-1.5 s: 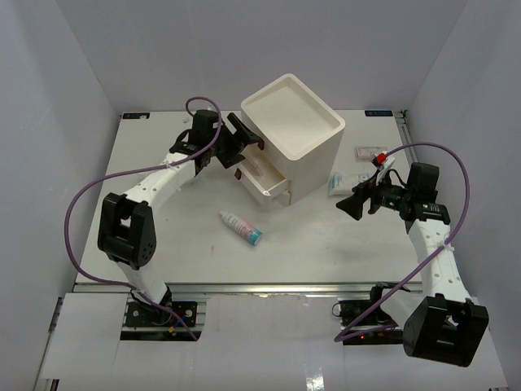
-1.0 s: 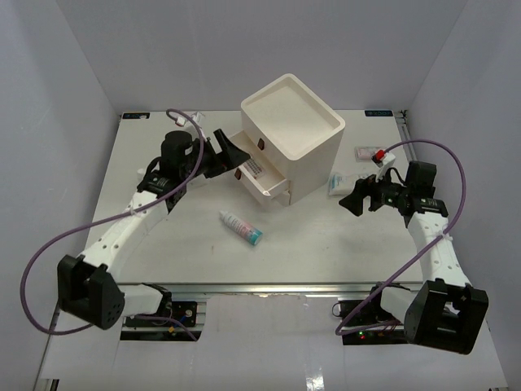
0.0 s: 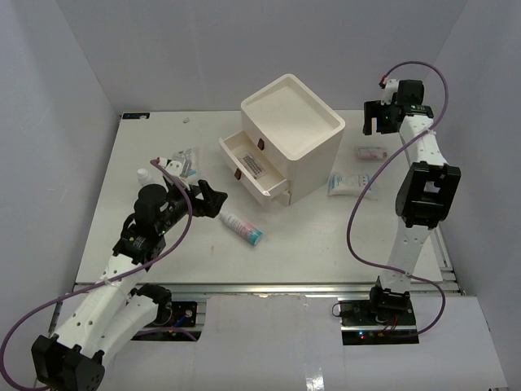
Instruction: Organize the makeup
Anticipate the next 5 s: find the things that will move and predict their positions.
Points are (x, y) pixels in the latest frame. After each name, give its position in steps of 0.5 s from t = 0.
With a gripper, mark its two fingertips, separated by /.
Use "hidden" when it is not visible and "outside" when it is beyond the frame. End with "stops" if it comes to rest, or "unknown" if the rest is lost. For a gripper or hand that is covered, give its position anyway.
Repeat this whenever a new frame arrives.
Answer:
robot's right gripper: (365, 131)/(388, 129) (370, 153)/(378, 133) (370, 163)/(372, 143) (373, 160)/(373, 139) (377, 161)/(375, 144) (375, 170)/(373, 155) (371, 166)/(373, 148) (370, 160)/(375, 139) (369, 161)/(373, 141) (369, 162)/(373, 142) (371, 165)/(373, 148)

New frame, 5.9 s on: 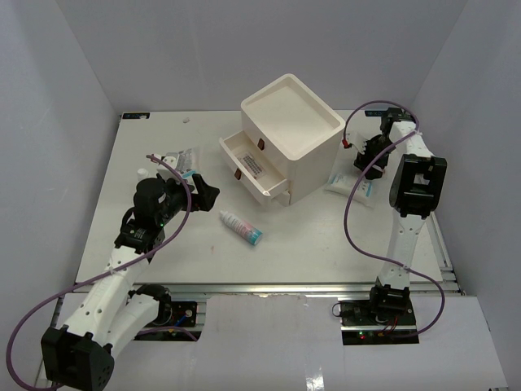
small pink makeup palette: (372, 165) (374, 165) (376, 167) (378, 169) (379, 167) (381, 168) (380, 185) (340, 197) hidden hidden hidden
robot's right gripper: (368, 180)/(371, 165) (368, 177)/(374, 159) (370, 173)/(375, 152) (370, 174)/(374, 155) (371, 173)/(373, 161) (371, 174)/(371, 171) (370, 180)/(372, 178) (325, 199)/(326, 195) (255, 168)/(256, 165) (248, 156)/(252, 150) (238, 159)/(249, 142)

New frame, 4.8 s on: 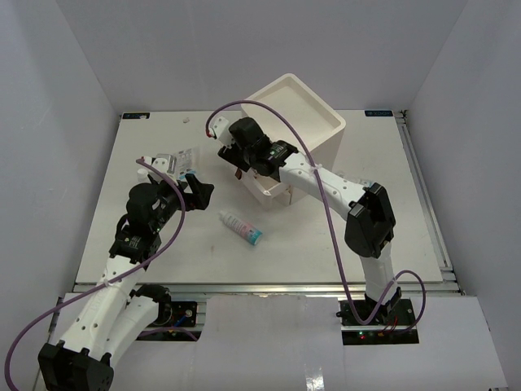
white drawer with brown handle: (255, 168) (255, 168) (255, 168) (255, 168) (258, 166) (271, 159) (275, 157) stops
robot's left gripper: (187, 182)/(212, 185) (192, 183)/(216, 187) (220, 194)/(226, 195) (224, 190)/(229, 190) (233, 168)/(238, 167) (254, 152)/(259, 152) (247, 155)/(259, 157) (251, 165)/(263, 171) (253, 174)/(264, 179) (257, 171)/(264, 174) (261, 173)/(261, 173)
robot's right gripper: (243, 156)/(254, 138) (241, 165)/(248, 145) (295, 162)/(302, 147) (273, 142)/(286, 127) (270, 141)/(274, 137) (269, 141)/(273, 138) (269, 141)/(275, 135) (273, 140)/(280, 133) (272, 141)/(279, 134) stops

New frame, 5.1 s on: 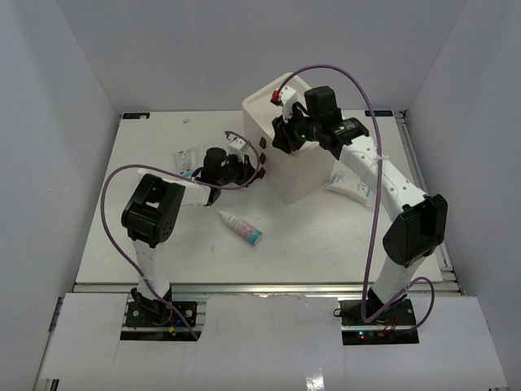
white drawer with brown handle: (273, 173) (266, 179) (262, 185) stops
pink and teal spray bottle: (241, 228) (241, 228) (241, 228) (241, 228) (241, 228) (241, 228) (241, 228) (241, 228) (241, 228) (242, 229) (247, 214)
robot's left gripper: (260, 174)/(260, 174) (252, 178)/(252, 178) (243, 188)/(243, 188) (237, 189)/(245, 192) (226, 175)/(245, 183) (201, 183)/(224, 189) (174, 186)/(199, 189) (153, 189)/(180, 188) (153, 189)/(179, 188) (154, 189)/(180, 188) (160, 188)/(185, 189)
robot's right gripper: (273, 144)/(279, 138) (274, 144)/(280, 137) (274, 145)/(280, 139) (278, 145)/(293, 129) (311, 151)/(331, 126) (310, 230)/(311, 201) (257, 226)/(260, 200) (230, 228)/(240, 206) (234, 233)/(243, 213) (236, 233)/(241, 222) (239, 227)/(243, 215)

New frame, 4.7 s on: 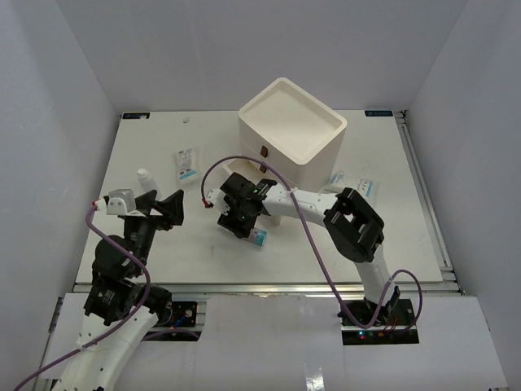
pink and teal spray bottle: (244, 232) (248, 202) (261, 186) (265, 186) stops
white cosmetic bottle: (150, 185) (150, 185) (150, 185) (150, 185) (150, 185) hidden hidden hidden (247, 182) (251, 179) (254, 175)
robot's left gripper: (156, 189)/(181, 189) (161, 188)/(186, 189) (168, 188)/(192, 190) (183, 192)/(201, 193) (167, 209)/(191, 200) (143, 199)/(166, 188) (146, 183)/(159, 179) (165, 172)/(176, 168) (230, 183)/(236, 177) (249, 176)/(254, 168) (256, 173)/(261, 165)
robot's right gripper: (239, 236)/(243, 225) (241, 209)/(246, 197) (254, 186)/(261, 172) (249, 190)/(258, 170) (288, 222)/(287, 201) (289, 224)/(286, 201) (289, 224)/(286, 201) (290, 222)/(287, 200) (293, 217)/(292, 196) (297, 214)/(297, 193) (297, 213)/(297, 192)

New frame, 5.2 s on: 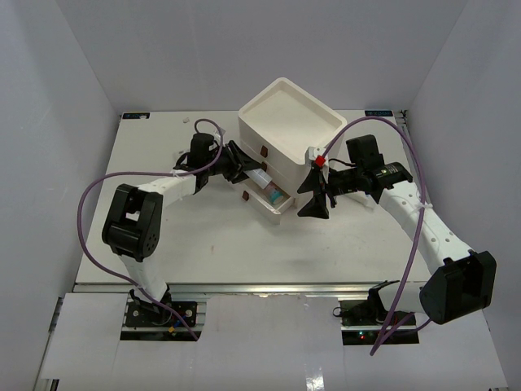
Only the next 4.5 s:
white drawer with brown handle: (260, 188) (260, 188) (260, 188) (260, 188) (260, 188) (260, 188) (265, 185) (270, 181) (273, 178) (274, 178)
robot's left gripper: (255, 173)/(261, 166) (254, 178)/(260, 170) (252, 181)/(261, 172) (248, 175)/(259, 165) (231, 195)/(235, 193) (229, 205)/(234, 204) (241, 188)/(245, 186) (255, 174)/(259, 172) (243, 165)/(254, 163) (222, 152)/(242, 153)
robot's right gripper: (297, 213)/(297, 192) (297, 213)/(298, 191) (298, 214)/(298, 192) (298, 213)/(299, 192) (294, 195)/(296, 172) (266, 155)/(280, 138) (271, 143)/(274, 141) (271, 142)/(274, 140) (279, 141)/(291, 128) (336, 166)/(355, 147)

